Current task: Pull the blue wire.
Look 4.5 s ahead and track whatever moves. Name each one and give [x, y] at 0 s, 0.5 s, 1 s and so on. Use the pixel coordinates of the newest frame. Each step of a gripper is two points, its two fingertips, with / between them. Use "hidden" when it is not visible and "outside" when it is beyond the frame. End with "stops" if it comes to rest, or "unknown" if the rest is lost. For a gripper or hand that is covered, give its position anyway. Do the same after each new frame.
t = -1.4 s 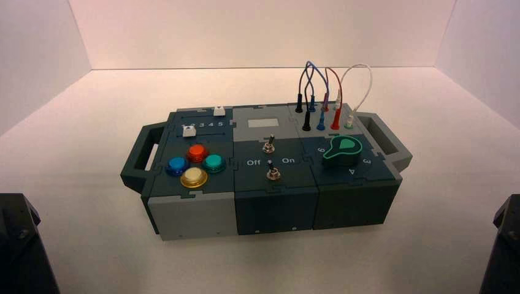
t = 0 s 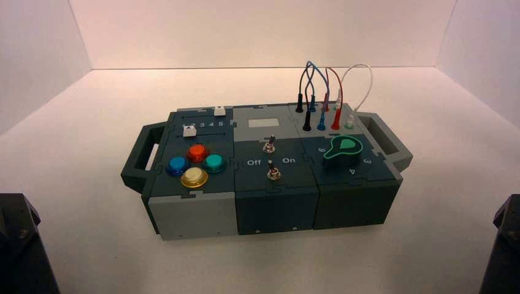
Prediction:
blue wire: [319, 96] [319, 96] [319, 96] [319, 96] [319, 96] [319, 96] [319, 96] [319, 93] [322, 82] [324, 70]
robot's left gripper: outside [189, 19]/[189, 19] [199, 30]/[199, 30] [212, 49]/[212, 49] [217, 55]/[217, 55] [217, 53]/[217, 53] [217, 52]/[217, 52] [217, 51]/[217, 51] [218, 49]/[218, 49] [219, 46]/[219, 46]
robot's right gripper: outside [374, 19]/[408, 41] [337, 86]/[377, 97] [318, 95]/[361, 103] [309, 104]/[349, 107] [304, 106]/[344, 108] [323, 108]/[326, 108] [324, 91]/[327, 91] [328, 77]/[331, 77] [349, 60]/[356, 60]

